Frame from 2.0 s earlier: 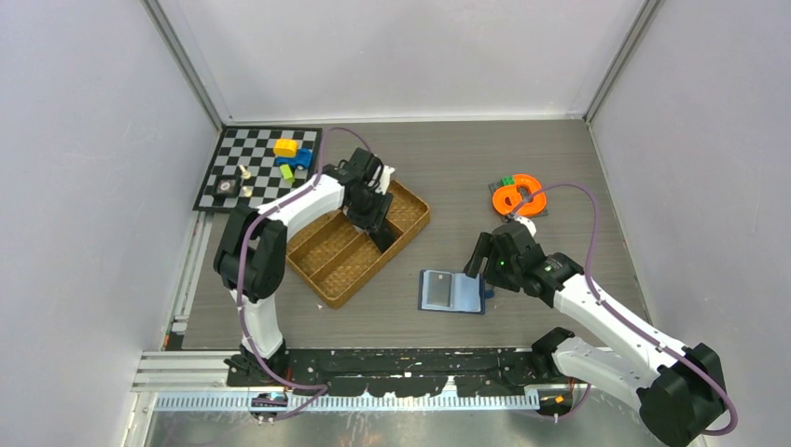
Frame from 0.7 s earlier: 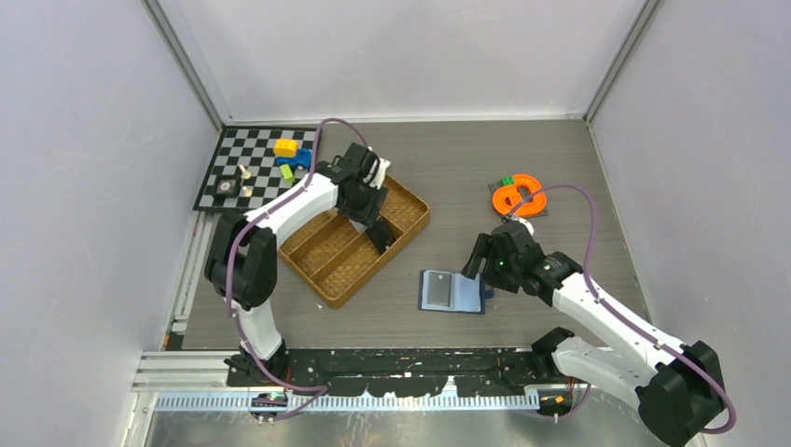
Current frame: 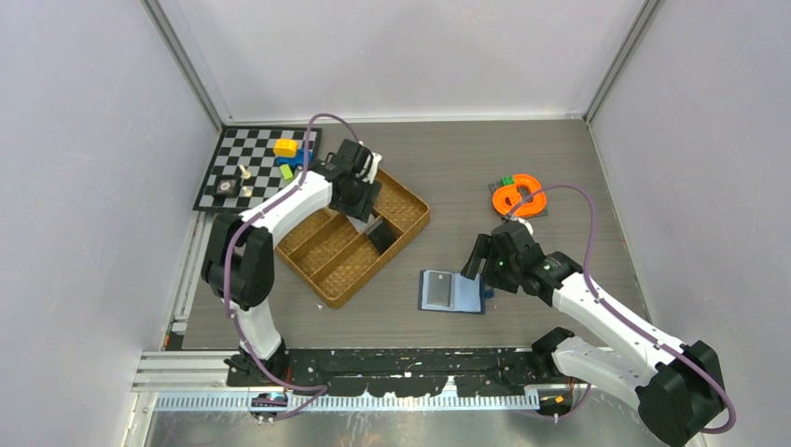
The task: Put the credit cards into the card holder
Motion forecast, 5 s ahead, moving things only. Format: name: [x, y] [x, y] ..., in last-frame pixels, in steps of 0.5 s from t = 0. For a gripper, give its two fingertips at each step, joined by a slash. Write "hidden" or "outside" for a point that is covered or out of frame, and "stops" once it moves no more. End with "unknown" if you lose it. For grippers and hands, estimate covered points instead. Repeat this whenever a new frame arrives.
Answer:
white credit card: [360, 217] [360, 217] [360, 217] [360, 217] [359, 215] [371, 231] [391, 257] [410, 283] [455, 281] [462, 290] [460, 291]
robot's left gripper: [348, 213]/[366, 219] [341, 206]/[363, 213] [341, 210]/[360, 217] [342, 208]/[356, 213] [346, 205]/[349, 206] [352, 214]/[353, 215] [398, 255]/[399, 256] [406, 268]/[407, 269] [405, 274]/[424, 277] [410, 290]/[429, 292] [414, 286]/[428, 288]
robot's right gripper: [464, 272]/[490, 281] [463, 272]/[488, 280] [463, 273]/[488, 281] [463, 273]/[488, 281] [464, 273]/[489, 282] [458, 264]/[483, 270] [426, 256]/[443, 254] [418, 278]/[418, 278] [462, 276]/[462, 276] [465, 290]/[465, 290] [463, 291]/[463, 291]

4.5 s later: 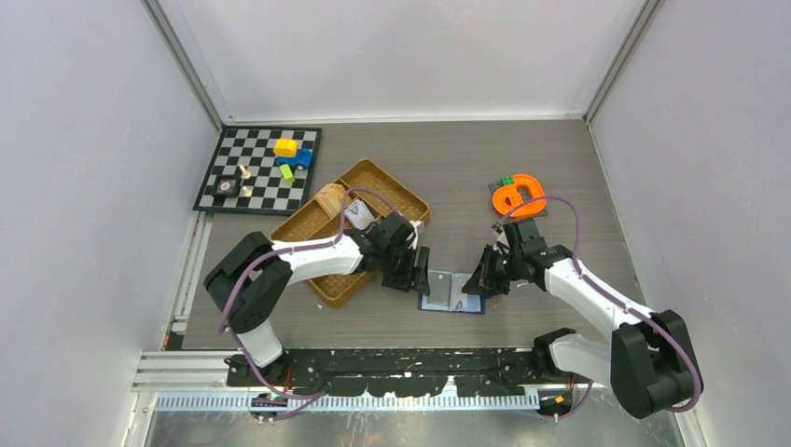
white credit card: [462, 291] [459, 291] [459, 292] [458, 292] [455, 290] [453, 289] [453, 289] [450, 289] stops
robot's left gripper: [410, 290]/[429, 292] [414, 286]/[428, 288] stops
robot's right gripper: [465, 290]/[465, 290] [462, 291]/[462, 291] [462, 289]/[462, 289] [463, 292]/[463, 292] [462, 287]/[462, 287] [462, 288]/[462, 288] [458, 287]/[462, 289] [446, 286]/[458, 289] [439, 278]/[460, 282] [477, 269]/[504, 276] [488, 286]/[502, 289]

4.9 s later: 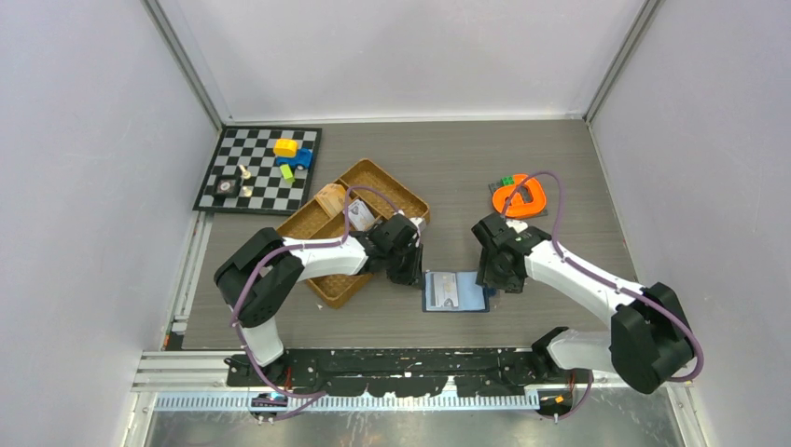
blue card holder: [456, 291] [452, 288] [450, 294] [451, 292] [448, 292] [441, 294] [435, 295] [467, 275] [462, 272] [436, 279] [435, 275]
robot's left gripper: [420, 285]/[424, 286] [421, 286]/[424, 286] [424, 287]/[427, 287] [425, 287]/[427, 287] [425, 287]/[427, 287] [425, 287]/[427, 287] [425, 285]/[427, 285] [398, 265]/[423, 271] [352, 263]/[381, 267] [353, 280]/[379, 280] [397, 287]/[423, 288]
robot's right gripper: [485, 285]/[506, 289] [476, 273]/[476, 273] [428, 286]/[429, 286] [434, 253]/[454, 257] [471, 283]/[492, 291] [443, 286]/[459, 294] [439, 294]/[441, 295] [474, 245]/[476, 246] [466, 269]/[471, 267] [423, 262]/[451, 258] [459, 266]/[475, 267]

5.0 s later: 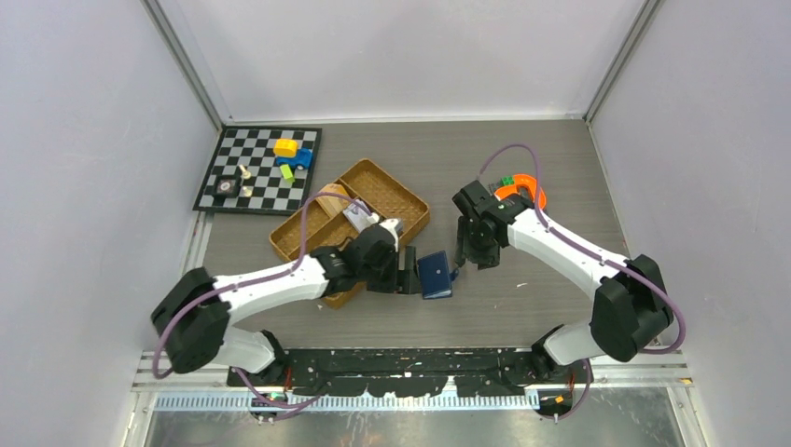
robot's left gripper: [395, 286]/[421, 287] [407, 283]/[432, 282] [415, 277]/[433, 277] stops
robot's right gripper: [460, 265]/[478, 266] [456, 269]/[464, 270] [459, 270]/[459, 270] [451, 273]/[451, 273] [445, 274]/[445, 274] stops

